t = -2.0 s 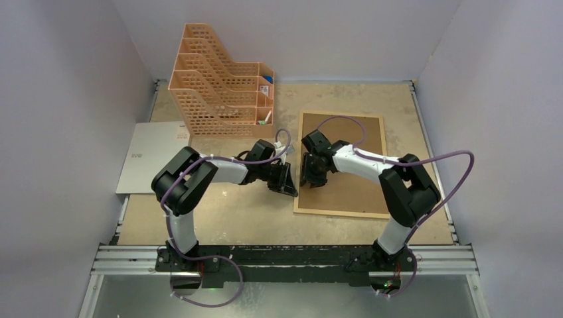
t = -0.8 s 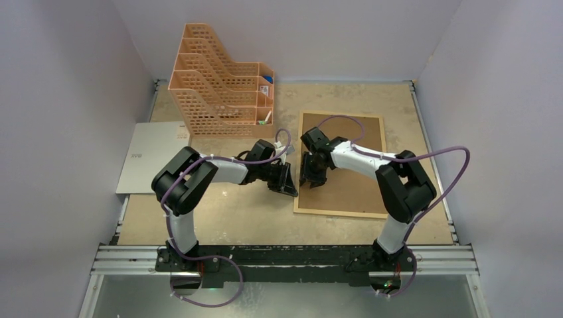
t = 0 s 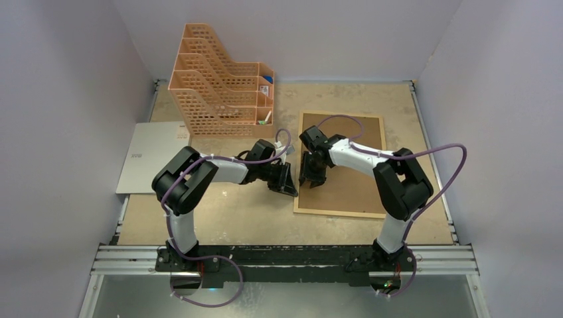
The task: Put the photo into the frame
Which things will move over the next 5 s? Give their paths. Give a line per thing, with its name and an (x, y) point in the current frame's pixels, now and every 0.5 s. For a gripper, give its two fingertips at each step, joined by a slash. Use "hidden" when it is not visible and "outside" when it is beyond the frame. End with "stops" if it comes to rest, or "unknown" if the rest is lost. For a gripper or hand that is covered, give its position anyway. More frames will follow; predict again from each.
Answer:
wooden picture frame: (342, 163) (342, 163) (342, 163) (342, 163) (342, 162) (341, 159) (340, 157) (340, 160) (337, 170) (335, 181) (335, 181)
robot's left gripper: (294, 194)/(296, 195) (294, 195)/(296, 195) (293, 195)/(296, 195) (293, 195)/(295, 195) (293, 193)/(295, 193) (283, 173)/(286, 174) (286, 152)/(296, 154) (296, 146)/(299, 147) (289, 172)/(293, 173) (283, 173)/(293, 175) (281, 168)/(286, 169)
robot's right gripper: (301, 185)/(310, 187) (301, 186)/(310, 187) (303, 187)/(310, 188) (304, 188)/(310, 189) (300, 182)/(309, 183) (311, 154)/(319, 156) (319, 143)/(326, 147) (323, 142)/(329, 145) (316, 140)/(323, 142) (301, 136)/(316, 137) (298, 146)/(310, 146)

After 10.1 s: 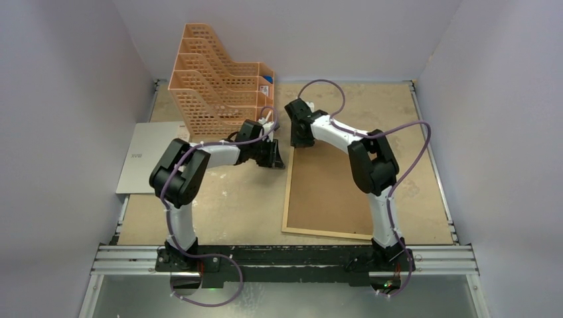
wooden picture frame: (335, 181) (335, 181) (335, 181) (335, 181) (337, 174) (340, 163) (340, 163) (341, 163) (347, 160) (352, 158) (361, 154)
robot's left gripper: (280, 166)/(283, 167) (278, 165)/(282, 166) (276, 154)/(286, 156) (289, 158)/(298, 161) (298, 145)/(302, 146) (305, 122)/(315, 124) (289, 123)/(302, 128) (270, 179)/(278, 183) (267, 177)/(274, 180) (280, 145)/(287, 148) (293, 128)/(301, 131)
robot's right gripper: (298, 152)/(305, 152) (298, 145)/(303, 145) (327, 132)/(338, 133) (372, 146)/(385, 153) (372, 161)/(384, 168) (374, 155)/(386, 164) (370, 108)/(379, 114) (374, 117)/(382, 121) (378, 126)/(386, 131) (379, 151)/(386, 155) (364, 152)/(374, 157)

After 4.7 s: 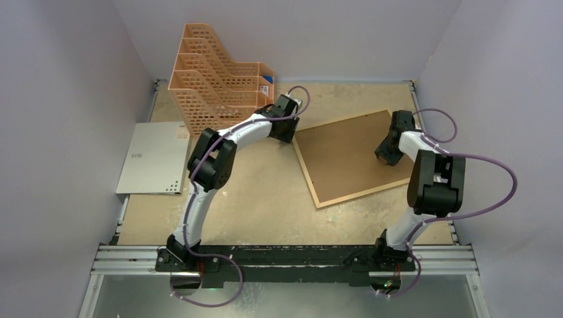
wooden picture frame: (355, 156) (365, 154) (367, 154) (367, 154) (361, 151) (356, 145) (353, 141) (353, 141) (353, 148) (345, 162) (330, 170)
robot's left gripper: (283, 139)/(290, 141) (296, 123)/(305, 125) (290, 91)/(299, 94) (267, 101)/(278, 102) (263, 111)/(274, 112) (258, 127)/(269, 127) (279, 151)/(288, 154) (287, 168)/(294, 172) (292, 159)/(296, 160) (286, 146)/(290, 147) (280, 145)/(284, 146)
robot's right gripper: (379, 157)/(386, 162) (333, 155)/(346, 155) (308, 169)/(323, 162) (308, 170)/(316, 168) (309, 160)/(309, 160) (298, 132)/(299, 133) (327, 98)/(335, 103) (370, 100)/(376, 102) (377, 116)/(383, 118) (384, 143)/(389, 146) (377, 163)/(384, 167)

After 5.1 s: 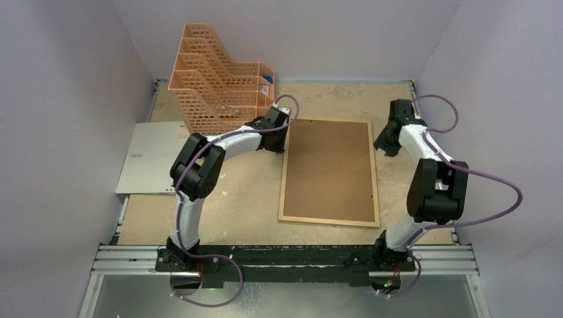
robot's left gripper: (278, 149)/(282, 150) (273, 163)/(282, 163) (279, 167)/(284, 167) stops
robot's right gripper: (378, 149)/(385, 153) (308, 141)/(321, 144) (286, 156)/(302, 156) (288, 157)/(303, 156) (289, 158)/(303, 157) (292, 158)/(303, 157) (293, 159)/(301, 159) (293, 160)/(301, 159) stops

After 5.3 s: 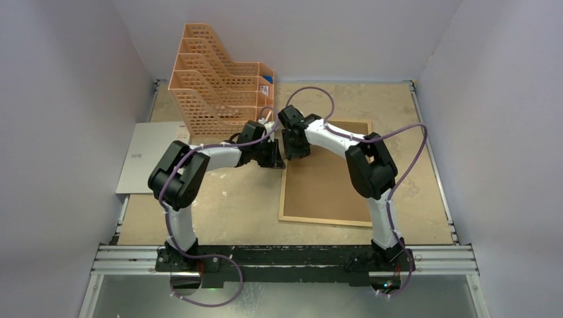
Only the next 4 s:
robot's left gripper: (281, 166)/(283, 166) (276, 168)/(279, 168) (276, 176)/(281, 176) (282, 178)/(284, 178) (282, 179)/(284, 179) (282, 179)/(284, 179) (278, 187)/(280, 187) (276, 195)/(280, 195) (281, 197)/(283, 197)
robot's right gripper: (291, 164)/(301, 163) (289, 160)/(300, 159) (295, 186)/(309, 183) (289, 192)/(300, 188) (288, 193)/(300, 190) (283, 186)/(296, 186) (283, 182)/(297, 183) (291, 186)/(307, 186) (291, 189)/(306, 189)

